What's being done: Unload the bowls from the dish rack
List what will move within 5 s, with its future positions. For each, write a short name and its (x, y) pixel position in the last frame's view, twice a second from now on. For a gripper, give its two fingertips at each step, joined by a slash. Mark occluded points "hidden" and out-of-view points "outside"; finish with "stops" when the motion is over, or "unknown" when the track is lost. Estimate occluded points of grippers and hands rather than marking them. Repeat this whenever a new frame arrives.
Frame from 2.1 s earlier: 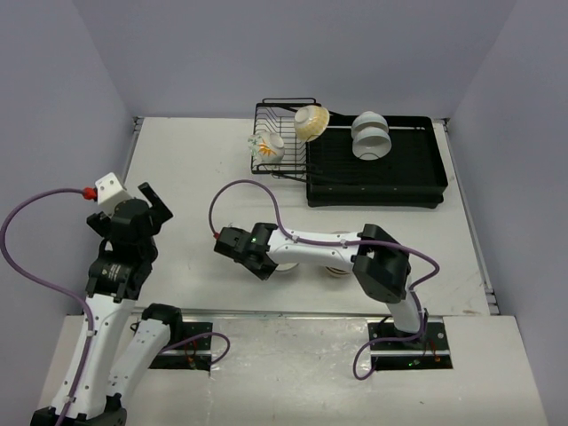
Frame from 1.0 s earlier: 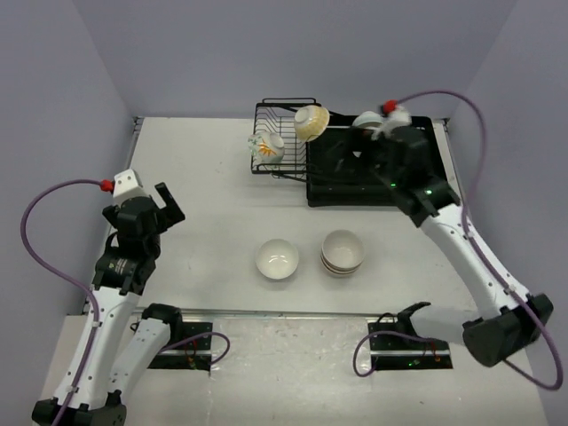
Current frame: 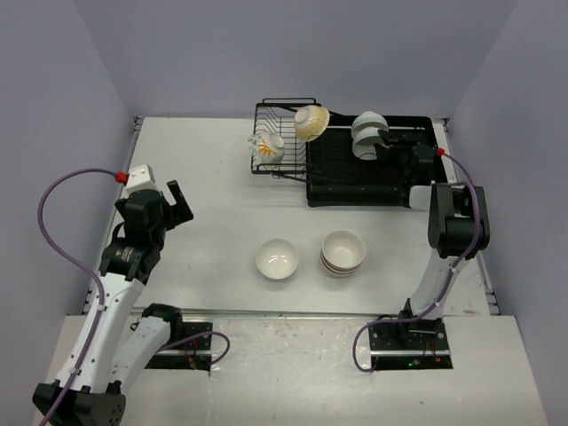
white bowl: (371, 144) (371, 144) (371, 143) (370, 139) (370, 138) (370, 136) (362, 133) (344, 136) (325, 140) (307, 159) (291, 220)
robot's left gripper: (150, 213)/(183, 202) (152, 212)/(185, 201) (153, 212)/(186, 202) (153, 212)/(187, 202) (154, 211)/(187, 201) (155, 210)/(189, 200) (156, 210)/(189, 200) (156, 210)/(189, 200) (155, 210)/(188, 200) (137, 216)/(170, 201) (136, 217)/(169, 201)
robot's right gripper: (380, 132)/(376, 144) (379, 128)/(377, 133) (377, 132)/(376, 133) (378, 129)/(378, 130) (378, 127)/(378, 128) (378, 126)/(378, 126) (377, 120)/(376, 121) (373, 124)/(372, 125) (367, 113)/(367, 114) (294, 166)/(295, 165) (274, 256)/(275, 255)

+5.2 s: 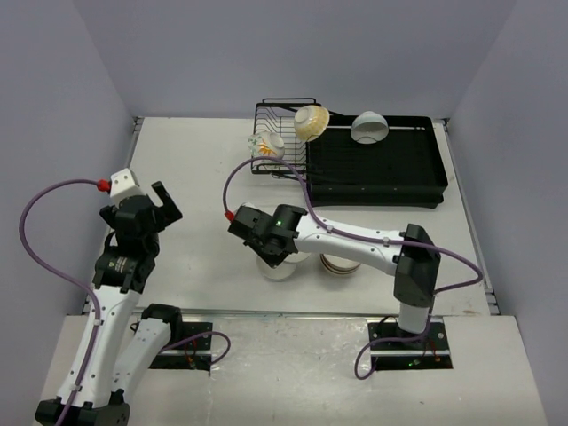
white bowl: (286, 241) (279, 251) stops
robot's left gripper: (135, 217)/(168, 201) (135, 217)/(168, 201) (134, 217)/(168, 201) (134, 216)/(167, 201) (139, 217)/(172, 202) (142, 217)/(175, 202) (144, 216)/(176, 202) stops
robot's right gripper: (277, 258)/(278, 257) (269, 267)/(269, 266) (266, 275)/(273, 266) (257, 264)/(280, 237) (370, 123)/(380, 146) (373, 115)/(370, 134) (372, 109)/(370, 119) (372, 117)/(372, 117) (374, 117)/(373, 118) (371, 113)/(371, 113) (370, 112)/(369, 112)

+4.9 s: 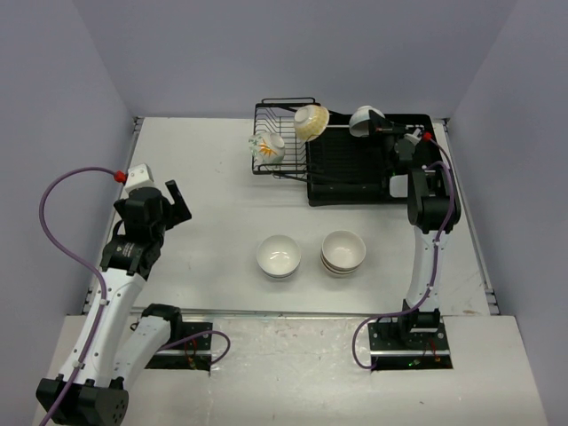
white bowl: (367, 122) (366, 108) (343, 143) (315, 188) (287, 233) (278, 248) (278, 251) stops
robot's left gripper: (148, 215)/(181, 203) (148, 215)/(180, 203) (147, 215)/(180, 203) (139, 215)/(172, 201) (130, 219)/(163, 202) (131, 219)/(164, 202) (132, 218)/(166, 202) (133, 218)/(166, 202) (174, 204)/(203, 194) (235, 160)/(246, 152) (241, 146)/(243, 137)
robot's right gripper: (370, 112)/(369, 112) (371, 99)/(371, 100) (362, 81)/(362, 81) (257, 191)/(259, 190) (273, 256)/(274, 255) (271, 266)/(272, 265) (270, 272)/(273, 267) (262, 274)/(281, 249) (316, 234)/(346, 216) (309, 250)/(333, 232) (314, 255)/(334, 232)

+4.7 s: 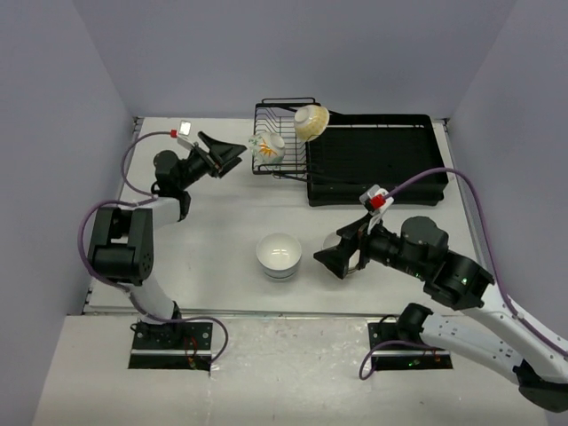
robot's left gripper: (240, 158)/(245, 147) (242, 145)/(243, 135) (244, 147)/(244, 135) (250, 147)/(249, 135) (251, 145)/(249, 134) (257, 147)/(254, 135) (258, 147)/(254, 135) (258, 146)/(256, 139) (259, 144)/(259, 142) (261, 140)/(261, 140) (266, 136)/(266, 136)
robot's right gripper: (314, 253)/(335, 231) (313, 255)/(333, 233) (309, 254)/(330, 232) (309, 255)/(329, 233) stops

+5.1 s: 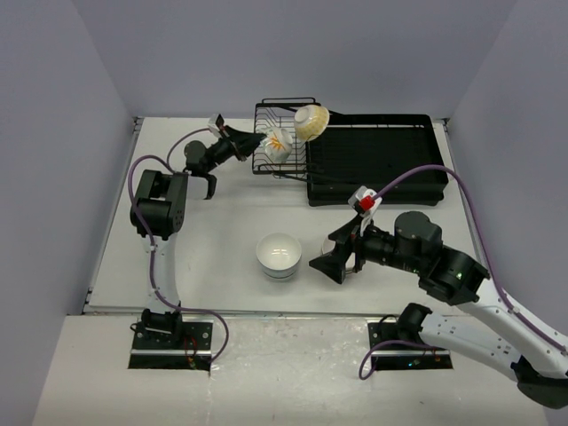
bowl with orange flower pattern: (277, 145) (273, 127) (221, 97) (181, 191) (181, 230) stops
robot's left gripper: (266, 135)/(266, 135) (265, 119)/(265, 119) (222, 86)/(222, 86) (183, 176)/(183, 176) (196, 224)/(196, 224) (197, 228)/(207, 225) (158, 188)/(192, 174) (132, 212)/(169, 201) (117, 221)/(153, 205) stops
robot's right gripper: (310, 261)/(328, 236) (311, 259)/(329, 235) (318, 249)/(341, 227) (322, 236)/(349, 218) (322, 229)/(353, 214) (325, 223)/(356, 210) (345, 161)/(369, 164) (338, 103)/(345, 116) (338, 104)/(342, 118) (327, 105)/(328, 119) (323, 103)/(323, 115)

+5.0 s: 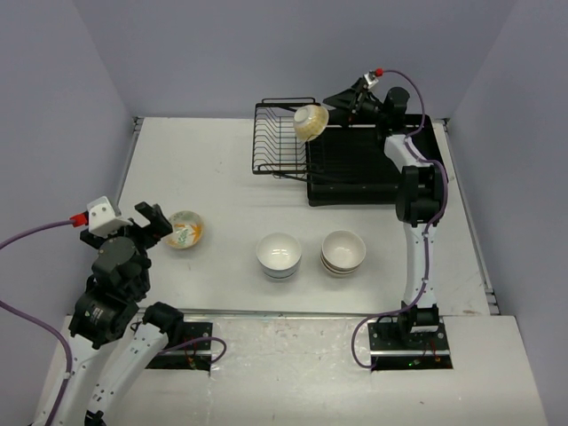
yellow patterned bowl: (311, 122) (310, 123) (310, 123) (310, 123) (310, 123) (309, 123) (309, 122) (307, 120) (301, 110) (294, 147) (286, 184)
robot's left gripper: (121, 221)/(156, 205) (122, 221)/(157, 205) (123, 221)/(158, 205) (123, 221)/(158, 205) (123, 221)/(158, 205) (123, 220)/(157, 204) (122, 220)/(157, 204) (121, 221)/(156, 204) (120, 221)/(155, 205) (136, 199)/(172, 187) (157, 101)/(195, 94)
robot's right gripper: (323, 103)/(323, 115) (323, 107)/(321, 119) (323, 109)/(320, 122) (321, 113)/(318, 123) (318, 117)/(317, 123) (318, 118)/(317, 121) (317, 117)/(316, 117) (316, 114)/(315, 115) (309, 100)/(308, 101) (288, 117)/(287, 117) (269, 175)/(269, 174)

